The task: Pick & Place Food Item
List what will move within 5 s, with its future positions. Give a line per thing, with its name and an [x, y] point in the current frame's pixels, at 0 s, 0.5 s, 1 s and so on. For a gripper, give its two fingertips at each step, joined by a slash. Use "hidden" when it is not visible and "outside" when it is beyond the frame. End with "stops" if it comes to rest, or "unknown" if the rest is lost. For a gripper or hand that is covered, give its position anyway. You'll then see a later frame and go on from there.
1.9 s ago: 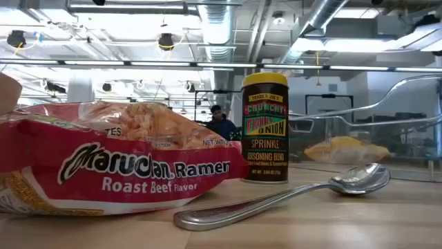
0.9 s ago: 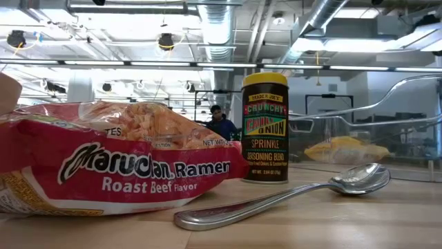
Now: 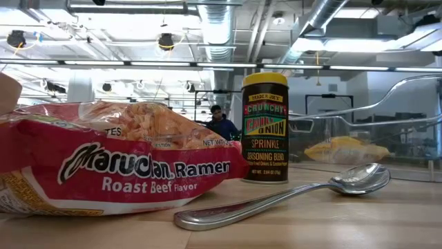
robot's left gripper: outside outside outside outside outside outside outside outside [186, 0]/[186, 0] [185, 27]/[185, 27] [186, 22]/[186, 22]
robot's right gripper: outside outside outside outside outside outside outside [349, 25]/[349, 25] [335, 46]/[335, 46] [332, 72]/[332, 72] [347, 103]/[347, 103]

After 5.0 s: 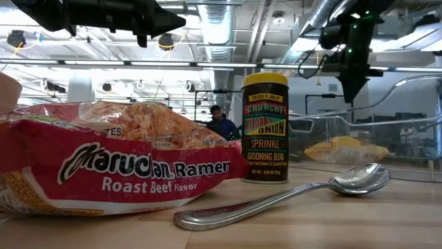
robot's right gripper: [347, 103]/[347, 103] [353, 110]/[353, 110] [355, 110]/[357, 110] [361, 106]/[363, 106] [359, 104]/[363, 105] [355, 105]/[366, 106] [349, 115]/[365, 115] [351, 127]/[367, 126] [348, 131]/[364, 131] [351, 135]/[367, 135] [350, 138]/[364, 138]

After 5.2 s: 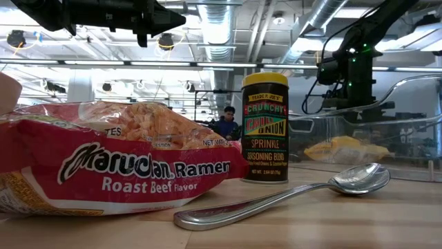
small spice bottle with yellow and blue label: [359, 147] [359, 147] [360, 147] [357, 123] [350, 91] [351, 64] [348, 41] [354, 14] [374, 11] [402, 8] hidden
robot's right gripper: [350, 138]/[364, 138] [351, 138]/[364, 138] [354, 137]/[367, 137] [344, 116]/[356, 116] [343, 79]/[354, 82] [350, 49]/[356, 57] [350, 22]/[350, 36] outside/[355, 6] outside outside outside

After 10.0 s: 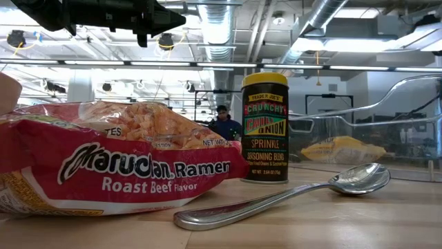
robot's right gripper: outside outside outside outside outside outside outside [367, 0]/[348, 9] [335, 1]/[325, 14] outside/[300, 14] outside/[281, 24]

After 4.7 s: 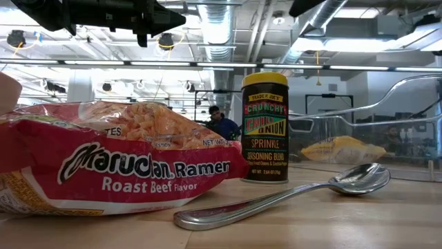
robot's right gripper: outside/[290, 17] outside/[279, 27] outside/[270, 28] [271, 35]/[269, 55] [277, 42]/[270, 61] [273, 47]/[258, 65] [274, 64]/[257, 76] [270, 69]/[254, 81] stops

